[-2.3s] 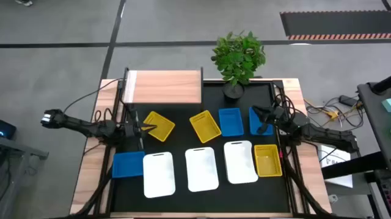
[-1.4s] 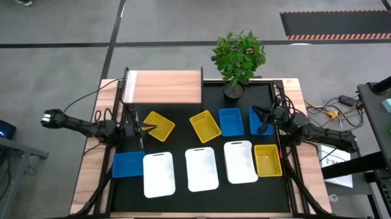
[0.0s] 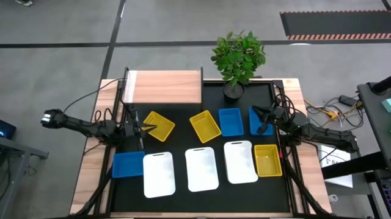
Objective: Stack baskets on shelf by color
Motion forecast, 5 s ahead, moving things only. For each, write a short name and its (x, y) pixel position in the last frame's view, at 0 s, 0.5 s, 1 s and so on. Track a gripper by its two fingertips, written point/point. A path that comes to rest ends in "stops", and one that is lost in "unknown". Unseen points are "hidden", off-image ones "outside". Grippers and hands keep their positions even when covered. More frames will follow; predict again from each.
left gripper: (157, 125)/(157, 127) (157, 125)/(157, 127) (157, 125)/(157, 127) (155, 124)/(155, 126) (144, 119)/(145, 121) (147, 119)/(147, 121) (154, 121)/(154, 123) (161, 123)/(161, 125) (165, 124)/(165, 126) (164, 123)/(164, 125) (162, 122)/(162, 124)
right gripper: (252, 108)/(253, 106) (252, 108)/(253, 106) (252, 108)/(253, 106) (252, 107)/(253, 106) (253, 106)/(254, 104) (244, 116)/(245, 114) (233, 129)/(233, 127) (220, 143)/(220, 138) (212, 157)/(210, 147) (211, 169)/(207, 158) (208, 180)/(204, 171)

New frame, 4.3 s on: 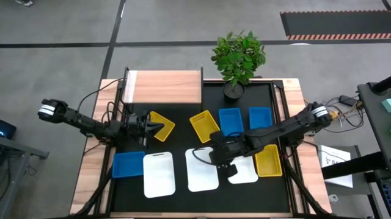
white basket: (202, 169) (202, 169) (202, 169) (202, 169) (200, 169) (198, 170) (190, 163) (183, 108) (181, 79) (188, 78) (186, 80)
left gripper: (164, 123)/(164, 125) (163, 122)/(163, 124) (161, 121)/(161, 123) (159, 120)/(159, 121) (149, 114)/(150, 116) (146, 112)/(147, 114) (127, 102)/(129, 103) (119, 98)/(121, 99) (114, 97)/(116, 98) stops
right gripper: (212, 164)/(208, 153) (209, 176)/(206, 166) (207, 187)/(203, 178) (205, 192)/(201, 185) (203, 189)/(201, 186) (203, 189)/(202, 186) (197, 181)/(195, 179) (186, 128)/(186, 125) (181, 97)/(182, 94) (185, 95)/(186, 92) (185, 97)/(185, 91)

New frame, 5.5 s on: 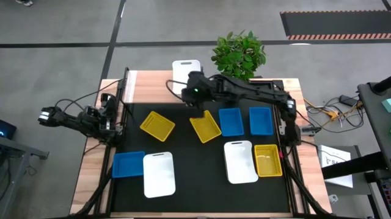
left gripper: (115, 97)/(117, 98) (131, 97)/(133, 98) (149, 100)/(149, 102) (175, 115)/(173, 120) (186, 119)/(182, 129) (178, 121)/(175, 132) (171, 124)/(167, 134) (165, 126)/(162, 136) (167, 128)/(163, 135) (168, 129)/(165, 134) (171, 132)/(170, 135)
right gripper: (185, 100)/(186, 88) (202, 113)/(202, 101) (217, 125)/(217, 114) (222, 135)/(223, 130) (219, 123)/(219, 120) (223, 123)/(223, 120) (226, 122)/(226, 120) stops

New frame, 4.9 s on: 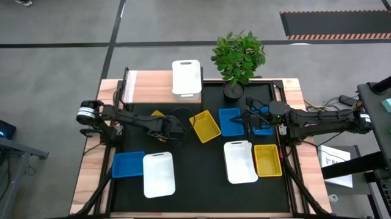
yellow basket: (161, 125) (181, 134) (172, 108) (160, 81) stops
left gripper: (169, 130)/(167, 133) (183, 141)/(182, 144) (166, 119)/(167, 121) (157, 93)/(158, 95) (158, 88)/(159, 90) (159, 87)/(162, 90) (160, 86)/(164, 91) (156, 87)/(163, 94) (157, 101)/(162, 111) (164, 117)/(165, 130) (171, 125)/(170, 139)

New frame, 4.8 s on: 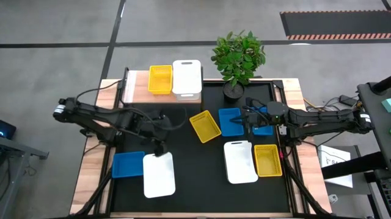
blue basket: (128, 164) (128, 164) (128, 164) (128, 164) (128, 164) (128, 164) (128, 164) (128, 164) (128, 164) (132, 156) (148, 125)
left gripper: (168, 123)/(168, 137) (175, 127)/(172, 142) (180, 130)/(176, 144) (177, 134)/(171, 149) (152, 156)/(144, 166) (134, 169)/(126, 178) (131, 170)/(126, 178) (131, 171)/(127, 177) (130, 173)/(128, 175) (133, 165)/(132, 168) (146, 123)/(145, 126)
right gripper: (229, 122)/(229, 119) (229, 123)/(228, 119) (227, 129)/(225, 123) (228, 132)/(226, 126) (228, 133)/(227, 128) (228, 136)/(227, 130) stops

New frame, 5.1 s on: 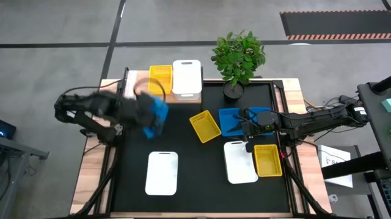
blue basket: (152, 117) (134, 72) (131, 69) (138, 72) (134, 74) (136, 79) stops
left gripper: (149, 113)/(148, 116) (131, 66)/(131, 68) (129, 61)/(131, 63) (137, 64)/(139, 65) (135, 64)/(137, 66) (135, 68)/(139, 69) (132, 66)/(141, 71) (167, 98)/(170, 105) (174, 114)/(173, 121) (151, 110)/(152, 118) (144, 108)/(145, 116)
right gripper: (229, 137)/(227, 131) (229, 137)/(227, 131) (229, 137)/(227, 131) (229, 137)/(227, 131) (229, 137)/(227, 131) (229, 137)/(227, 131) (229, 137)/(227, 131) (227, 137)/(225, 130) (218, 137)/(216, 127) (208, 140)/(205, 128) (205, 140)/(203, 132)

